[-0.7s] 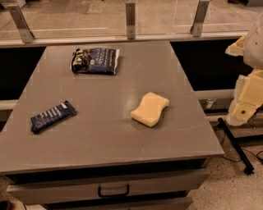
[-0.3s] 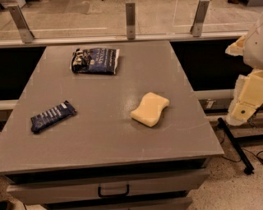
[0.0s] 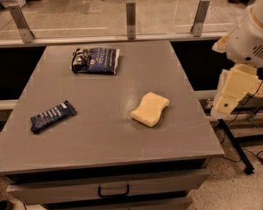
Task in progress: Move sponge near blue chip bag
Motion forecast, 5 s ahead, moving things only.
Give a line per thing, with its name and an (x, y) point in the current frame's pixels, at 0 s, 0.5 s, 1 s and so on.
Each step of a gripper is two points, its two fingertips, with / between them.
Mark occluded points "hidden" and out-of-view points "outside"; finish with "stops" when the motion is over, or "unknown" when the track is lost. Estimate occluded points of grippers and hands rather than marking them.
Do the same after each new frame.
yellow sponge: (150, 109) (150, 109) (150, 109) (150, 109) (149, 110) (148, 111) (149, 110) (152, 107) (151, 105) (146, 97) (135, 76)
robot gripper with yellow fingers: (217, 115)/(214, 48) (182, 108)/(190, 48) (160, 114)/(174, 58) (144, 127)/(161, 75) (140, 129)/(156, 85) (142, 124)/(155, 92) (143, 120)/(155, 96) (147, 114)/(155, 99) (147, 111)/(153, 99) (142, 103)/(148, 91) (132, 81)/(137, 71)

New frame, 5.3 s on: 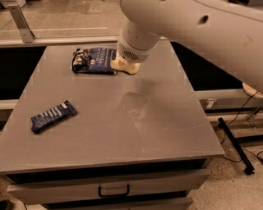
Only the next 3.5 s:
yellow sponge: (127, 62) (116, 53) (112, 53) (111, 55) (111, 57) stops
robot gripper with yellow fingers: (125, 66)/(130, 57) (114, 57)/(119, 48) (110, 58)/(114, 49) (109, 62)/(113, 49) (108, 69)/(114, 46) (112, 78)/(120, 40) (126, 74)/(134, 36) (135, 71)/(143, 32)

